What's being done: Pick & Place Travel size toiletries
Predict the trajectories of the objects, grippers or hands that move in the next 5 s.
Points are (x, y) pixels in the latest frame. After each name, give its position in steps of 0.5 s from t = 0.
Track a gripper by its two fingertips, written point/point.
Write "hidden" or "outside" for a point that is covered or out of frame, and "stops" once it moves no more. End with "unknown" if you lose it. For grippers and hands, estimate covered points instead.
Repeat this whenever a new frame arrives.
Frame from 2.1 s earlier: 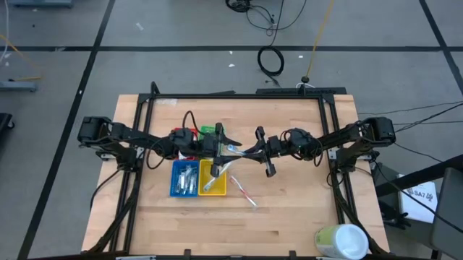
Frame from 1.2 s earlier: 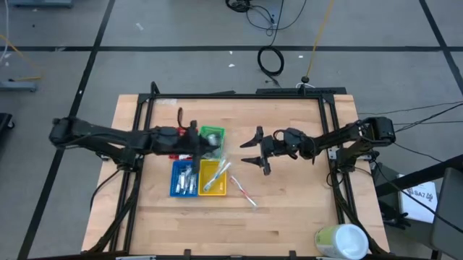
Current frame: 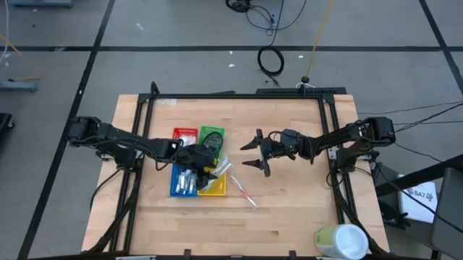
wrapped red toothbrush: (243, 191) (243, 191) (243, 191) (245, 192) (247, 173) (251, 155) (246, 151) (246, 151) (246, 151) (245, 149) (229, 143)
robot's left gripper: (217, 168)/(218, 177) (217, 153)/(216, 168) (216, 137)/(216, 155) (217, 137)/(216, 154) (215, 138)/(216, 154) (215, 133)/(218, 149) (234, 134)/(236, 150) (242, 139)/(242, 154) (249, 138)/(249, 152) (249, 145)/(249, 147) (234, 138)/(234, 140)
robot's right gripper: (241, 162)/(239, 149) (241, 184)/(240, 171) (242, 199)/(244, 186) (254, 195)/(255, 188) (253, 179)/(253, 179) (250, 152)/(250, 151) (246, 151)/(246, 151) (246, 151)/(246, 150) (246, 152)/(246, 151) (246, 153)/(246, 150) (246, 153)/(247, 146)

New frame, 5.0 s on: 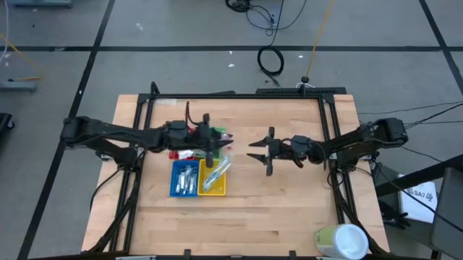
wrapped red toothbrush: (229, 143) (213, 162) (219, 172) (222, 176) stops
robot's left gripper: (234, 138)/(234, 140) (219, 159)/(219, 160) (223, 168)/(224, 170) (221, 161)/(221, 172) (183, 138)/(184, 154) (175, 135)/(177, 150) (180, 137)/(182, 152) stops
robot's right gripper: (246, 153)/(247, 146) (252, 151)/(256, 136) (252, 150)/(256, 137) (252, 151)/(256, 137) (257, 147)/(261, 133) (274, 146)/(278, 133) (283, 148)/(286, 136) (288, 150)/(290, 136) stops

